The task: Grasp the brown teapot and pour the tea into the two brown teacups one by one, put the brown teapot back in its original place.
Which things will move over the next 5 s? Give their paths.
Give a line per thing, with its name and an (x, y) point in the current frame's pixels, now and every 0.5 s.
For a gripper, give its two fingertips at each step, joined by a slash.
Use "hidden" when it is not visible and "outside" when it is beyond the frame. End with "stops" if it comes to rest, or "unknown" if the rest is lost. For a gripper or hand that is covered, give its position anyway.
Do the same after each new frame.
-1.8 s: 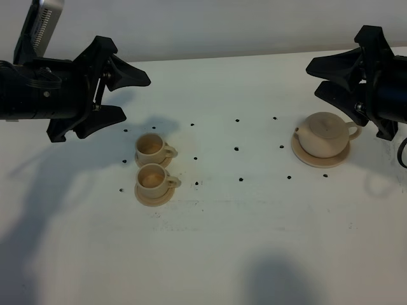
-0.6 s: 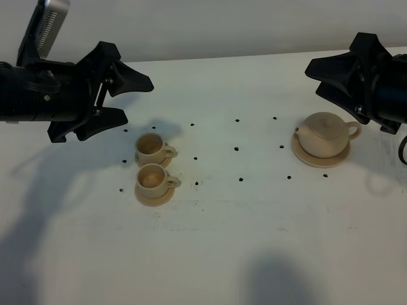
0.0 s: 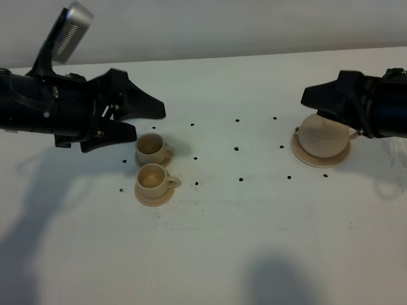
left gripper: (165, 112)/(136, 135) (157, 160)/(126, 168) (108, 179)/(83, 179) (13, 202)/(0, 201) outside outside outside outside outside outside outside
right gripper: (302, 99)/(317, 112) (301, 119)/(314, 124) (308, 137)/(319, 135) (317, 133)/(327, 131) (321, 121)/(331, 121) (325, 112)/(334, 112) (325, 107)/(335, 108) (329, 103)/(335, 101) (338, 94)/(334, 84) (347, 84)/(333, 68) (353, 92)/(337, 66)

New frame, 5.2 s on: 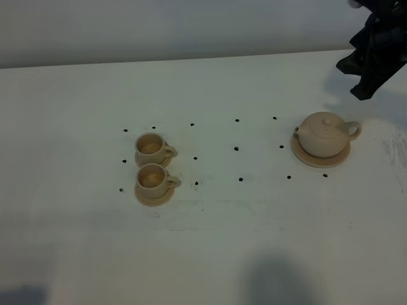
right gripper: (355, 95)/(338, 67) (372, 123)/(354, 99) (375, 123)/(368, 101) (363, 126)/(358, 106) (349, 130)/(342, 111) (346, 132)/(338, 113) (353, 132)/(345, 114) (353, 135)/(345, 117) (352, 135)/(344, 118) (351, 134)/(344, 120) (351, 131)/(347, 124)

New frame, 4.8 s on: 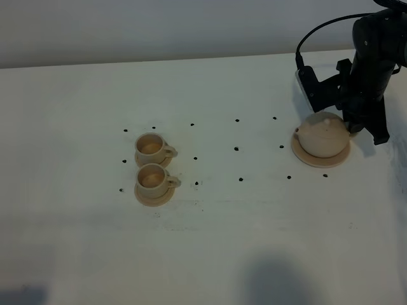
brown teapot: (326, 135) (326, 135) (326, 137) (312, 127) (296, 116) (268, 113) (233, 116) (207, 120) (188, 123) (180, 124) (180, 122)
right gripper: (351, 132)/(347, 123) (350, 130)/(348, 126) (352, 131)/(350, 127) (339, 123)/(337, 119) (323, 114)/(321, 110) (295, 113)/(294, 109) (260, 118)/(259, 113) (233, 122)/(231, 118) (213, 126)/(212, 121) (204, 125)/(204, 121) (204, 122)/(203, 118)

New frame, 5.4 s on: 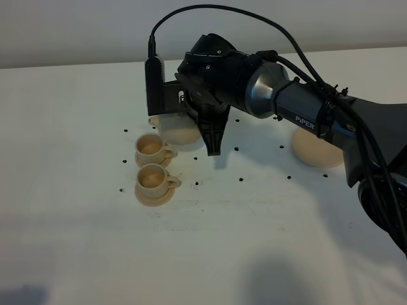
brown teapot: (180, 122) (185, 118) (182, 117) (178, 123) (177, 123) (176, 123) (174, 119) (171, 113) stops
right gripper: (204, 120)/(203, 116) (209, 115)/(208, 111) (206, 112)/(205, 107) (202, 116)/(201, 111) (200, 115)/(199, 110) (199, 114)/(198, 109) (196, 107)/(195, 102) (191, 98)/(191, 94) (188, 95)/(188, 91) (187, 93)/(186, 89) (190, 95)/(190, 91)

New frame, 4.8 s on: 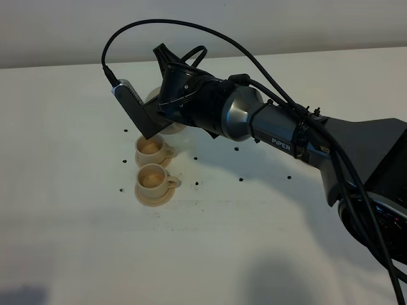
right gripper: (187, 93)/(186, 90) (195, 98)/(194, 94) (194, 98)/(193, 95) (193, 99)/(192, 95) (192, 97)/(190, 93) (189, 92)/(188, 89) (188, 90)/(187, 86) (187, 89)/(186, 85) (185, 87)/(184, 83) (183, 84)/(181, 80) (181, 83)/(180, 79)

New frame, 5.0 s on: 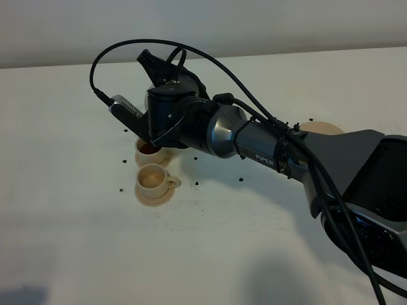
brown teapot: (169, 105) (169, 105) (169, 105) (169, 105) (169, 105) (169, 105) (167, 107) (169, 110) (179, 104) (190, 98) (196, 94)
right gripper: (181, 83)/(180, 79) (181, 83)/(180, 79) (181, 83)/(180, 79) (181, 83)/(180, 79) (181, 83)/(180, 79) (181, 83)/(180, 79) (182, 86)/(181, 82) (186, 91)/(184, 87) (198, 93)/(197, 89) (212, 95)/(211, 91) (219, 96)/(219, 91)

